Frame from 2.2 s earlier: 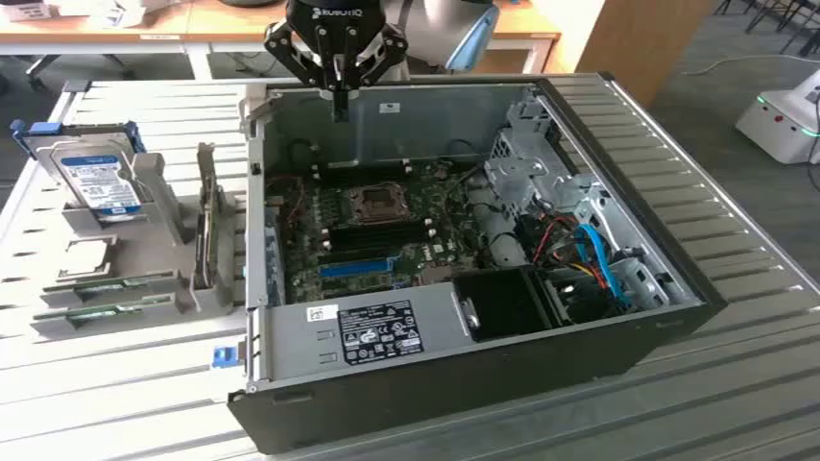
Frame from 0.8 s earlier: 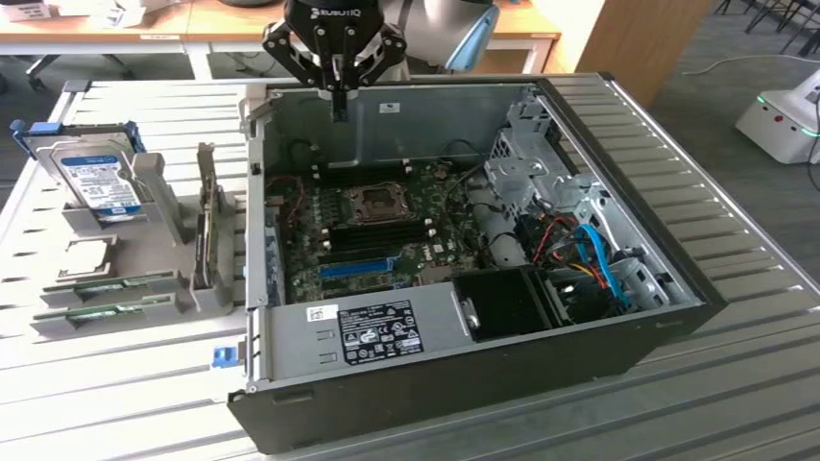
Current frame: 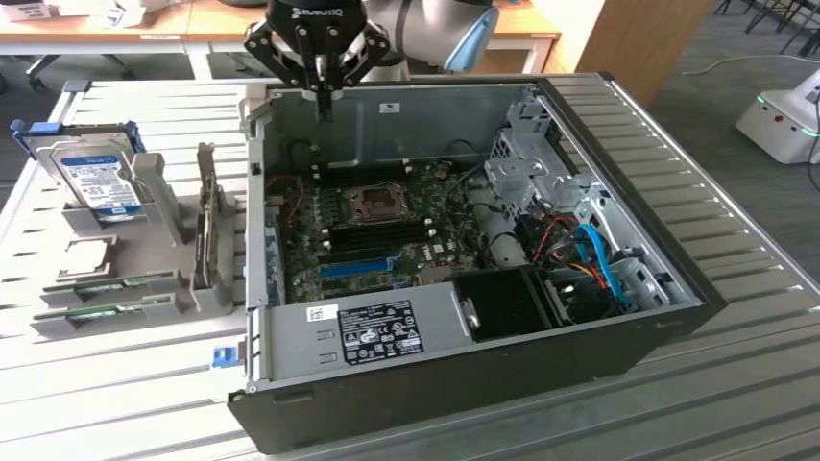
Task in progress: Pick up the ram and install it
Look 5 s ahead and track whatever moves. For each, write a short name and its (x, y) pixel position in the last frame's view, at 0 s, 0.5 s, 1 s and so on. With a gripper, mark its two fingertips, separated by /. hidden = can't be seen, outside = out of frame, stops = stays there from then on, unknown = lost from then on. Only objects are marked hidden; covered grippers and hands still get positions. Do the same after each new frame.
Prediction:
black Robotiq gripper: (322, 122)/(329, 122) (309, 122)/(317, 122) (297, 123)/(304, 123) (284, 124)/(292, 124) (272, 124)/(280, 124) (262, 125)/(270, 125) (252, 125)/(259, 125) (240, 126)/(249, 126) (228, 127)/(237, 127) (215, 128)/(224, 128) (204, 129)/(213, 128)

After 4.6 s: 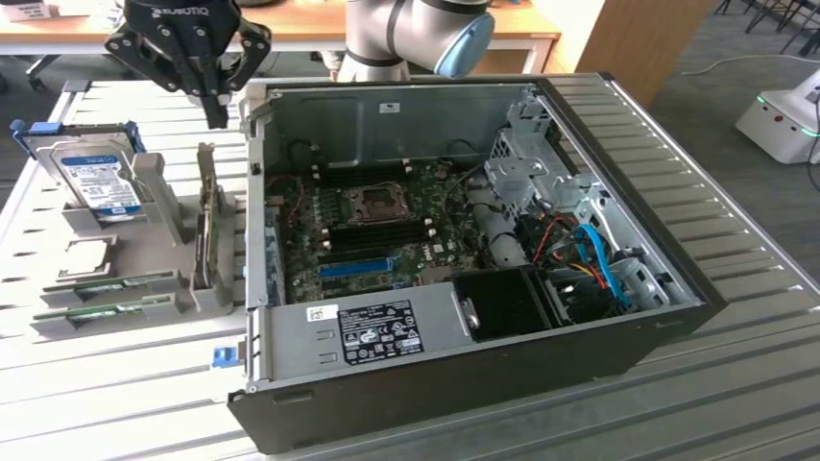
black Robotiq gripper: (213, 128)/(222, 128) (201, 129)/(210, 129) (190, 130)/(199, 129) (178, 131)/(187, 130) (164, 132)/(173, 131) (150, 133)/(160, 132) (136, 134)/(146, 133) (123, 135)/(133, 134) (110, 136)/(120, 134) (98, 137)/(108, 135) (86, 138)/(96, 137)

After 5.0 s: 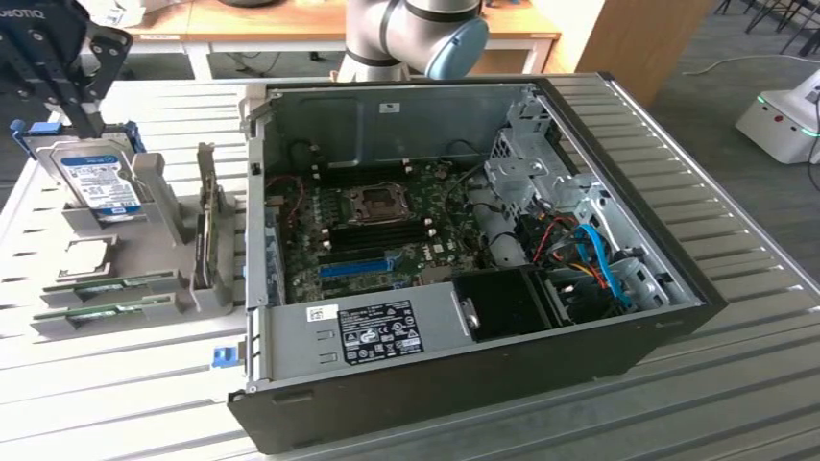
black Robotiq gripper: (86, 138)/(96, 137) (75, 139)/(85, 138) (65, 140)/(75, 139) (55, 141)/(67, 140) (53, 141)/(64, 140) (50, 141)/(62, 140) (48, 141)/(60, 140) stops

